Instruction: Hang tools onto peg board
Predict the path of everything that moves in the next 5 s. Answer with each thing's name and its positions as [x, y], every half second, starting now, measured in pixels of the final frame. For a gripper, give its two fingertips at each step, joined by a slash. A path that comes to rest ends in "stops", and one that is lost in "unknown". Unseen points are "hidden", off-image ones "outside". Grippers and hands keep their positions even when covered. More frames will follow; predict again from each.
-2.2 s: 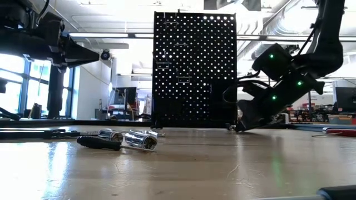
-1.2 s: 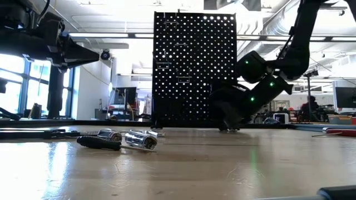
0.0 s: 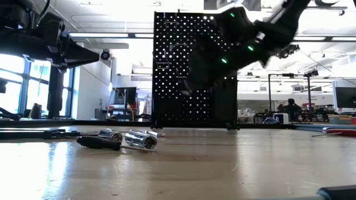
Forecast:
robot's left gripper: [99, 59]/[100, 58] [99, 60]/[99, 59] [99, 63]/[99, 62] [99, 63]/[99, 62] [99, 63]/[99, 62] [99, 61]/[100, 59] [99, 59]/[98, 57] [94, 70]/[93, 67] [78, 64]/[73, 60] [87, 78]/[76, 75] [109, 127]/[90, 130]
robot's right gripper: [175, 87]/[177, 88] [170, 86]/[172, 86] [167, 89]/[169, 89] [165, 92]/[173, 91] [146, 83]/[154, 84] [154, 103]/[159, 104] [147, 101]/[149, 105] [154, 114]/[151, 116] [155, 103]/[164, 110] [173, 91]/[184, 103] [180, 88]/[190, 102]

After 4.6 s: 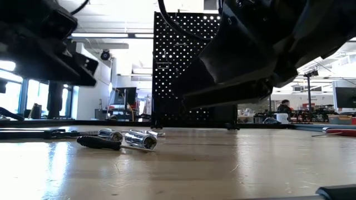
medium chrome socket: [110, 137] [110, 137] [120, 138] stops
robot's left gripper: [95, 85]/[80, 83] [114, 130]/[95, 134] [116, 149]/[107, 152] [128, 127]/[124, 129] [159, 78]/[160, 79] [169, 90]/[170, 92] [168, 92]/[171, 96] [162, 87]/[164, 89] [137, 93]/[130, 92] [122, 120]/[108, 120] [123, 128]/[106, 129]
robot's right gripper: [175, 90]/[186, 102] [181, 89]/[191, 102] [186, 89]/[195, 102] [187, 90]/[195, 102] [189, 98]/[198, 106] [186, 97]/[195, 103] [187, 98]/[196, 104] [188, 100]/[197, 105] [190, 104]/[197, 106] [189, 101]/[197, 105] [187, 101]/[195, 106]

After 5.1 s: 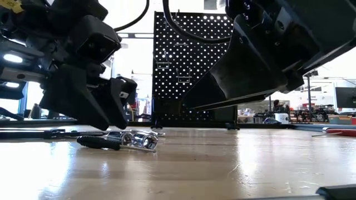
chrome socket: [139, 137] [139, 137] [141, 138] [148, 138] [164, 139] [181, 140] [202, 141] [230, 142] [270, 146] [318, 148] [355, 148]
robot's left gripper: [124, 126]/[108, 127] [127, 127]/[109, 129] [125, 130]/[111, 132] [136, 146]/[130, 147] [145, 92]/[140, 91] [172, 3]/outside outside outside outside outside outside
robot's right gripper: [186, 102]/[195, 106] [185, 101]/[194, 105] [185, 100]/[193, 105] [184, 100]/[194, 105] [168, 65]/[178, 68] [172, 20]/[183, 8] [165, 18]/[177, 8] [164, 7]/outside outside outside outside

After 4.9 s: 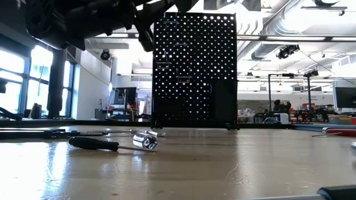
medium chrome socket: hidden hidden hidden hidden hidden hidden hidden [175, 42] [166, 73] [161, 93] hidden
robot's left gripper: outside outside outside outside outside outside [179, 8]/[177, 3] [179, 43]/[178, 40] [168, 77]/[169, 76] [164, 86]/[166, 86] [163, 94]/[165, 94]
robot's right gripper: outside [164, 9]/outside [168, 9]/[174, 4] [164, 9]/[173, 2] [164, 8]/[174, 0] [166, 6]/outside [170, 8]/[180, 1] [181, 20]/[191, 13] [191, 34]/[203, 28] [192, 37]/[204, 31] [197, 29]/[209, 24]

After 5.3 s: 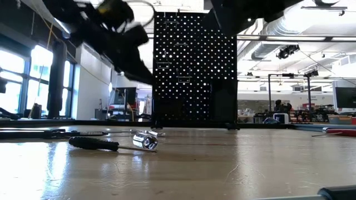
large chrome socket: [145, 141] [145, 141] [145, 141] [164, 141] [186, 141] [217, 141] [228, 141] [239, 142] [237, 142] [225, 144] [225, 143]
robot's left gripper: [156, 85]/[155, 82] [138, 83]/[121, 80] [153, 123]/[130, 127] [156, 134]/[139, 137] [172, 118]/[160, 121] [185, 108]/[172, 106] [190, 107]/[177, 105] [203, 125]/[193, 125] [225, 136]/[225, 140] [223, 143]/[219, 144] [221, 145]/[216, 147]
robot's right gripper: [204, 22]/[216, 18] [213, 13]/[224, 8] [227, 2]/[238, 1] [229, 7]/[240, 5] [229, 16]/[240, 15] [229, 127]/[232, 121] [257, 150]/[255, 141] [253, 153]/[249, 145] [250, 153]/[247, 145] [241, 151]/[239, 143] [240, 150]/[238, 143]

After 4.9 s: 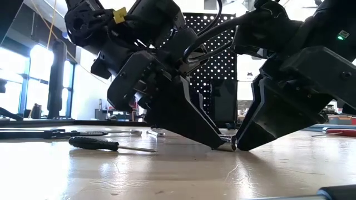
large chrome socket: [225, 143] [225, 143] [223, 131] [209, 75] [201, 50] [200, 44] [201, 46] [202, 50] [202, 50] [202, 49] [198, 52]
robot's left gripper: [222, 144]/[216, 147] [219, 145]/[217, 146] [217, 137]/[215, 137] [200, 77]/[198, 74] [198, 51]/[195, 46] [197, 51]/[195, 47] [200, 54]/[198, 50] [200, 54]/[197, 50] [199, 54]/[197, 50] [200, 55]/[196, 48] [191, 55]/[186, 47]
robot's right gripper: [240, 150]/[238, 143] [240, 151]/[239, 143] [263, 125]/[259, 119] [221, 61]/[220, 54] [199, 55]/[201, 47] [198, 53]/[198, 50] [193, 46]/[195, 41] [197, 53]/[199, 47] stops

